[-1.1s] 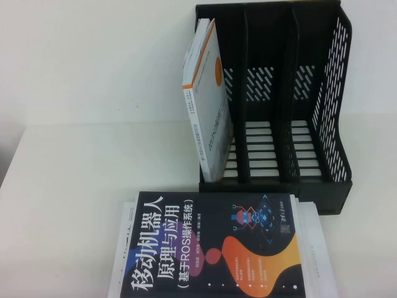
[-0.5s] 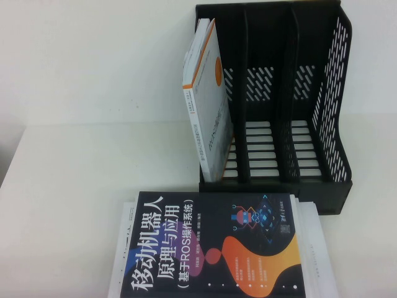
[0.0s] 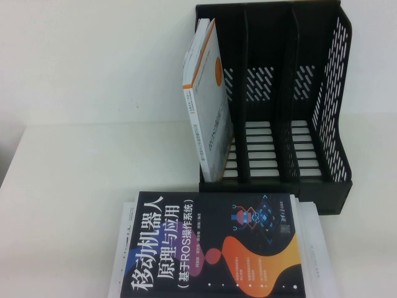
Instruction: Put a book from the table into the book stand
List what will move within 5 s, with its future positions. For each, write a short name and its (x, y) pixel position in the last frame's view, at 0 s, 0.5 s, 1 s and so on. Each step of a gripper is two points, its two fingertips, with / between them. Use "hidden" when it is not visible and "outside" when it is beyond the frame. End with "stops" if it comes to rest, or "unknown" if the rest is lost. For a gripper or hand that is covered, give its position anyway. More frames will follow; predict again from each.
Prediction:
dark book with orange and purple cover art: (213, 246) (213, 246) (213, 246) (213, 246) (213, 246) (212, 246) (210, 245) (204, 244) (190, 241) (172, 237) (166, 237)
robot's left gripper: outside outside outside (33, 239)/(33, 239) (68, 246)/(68, 246) (68, 243)/(68, 243) (68, 243)/(68, 243) (66, 236)/(66, 236) (77, 238)/(77, 238) (69, 212)/(69, 211) (68, 228)/(76, 197)
robot's right gripper: outside outside outside outside (305, 253)/(306, 253) (299, 263)/(299, 263) (295, 257)/(295, 257) (291, 258)/(291, 258) (269, 258)/(269, 258) (253, 240)/(253, 240) (247, 243)/(247, 243)

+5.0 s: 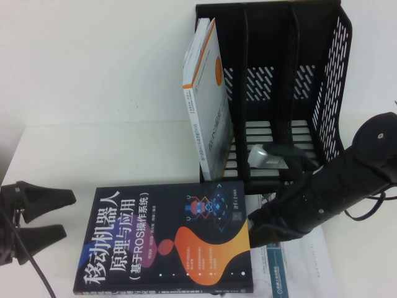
dark book with orange and purple cover art: (166, 237) (160, 237) (155, 237) (149, 237) (131, 229) (93, 249) (61, 287) (56, 286) stops
robot's left gripper: (68, 228)/(76, 197) (88, 250)/(94, 216) (126, 247)/(133, 218) (128, 240)/(132, 227) (90, 217)/(92, 203) (50, 135)/(58, 124) (34, 41)/(34, 40) (26, 56)/(26, 55) outside outside outside
robot's right gripper: (247, 243)/(247, 243) (241, 243)/(241, 243) (240, 243)/(241, 243) (241, 246)/(242, 246) (249, 263)/(250, 263) (263, 273)/(264, 273) (287, 243)/(287, 243) (307, 252)/(307, 251) outside outside outside

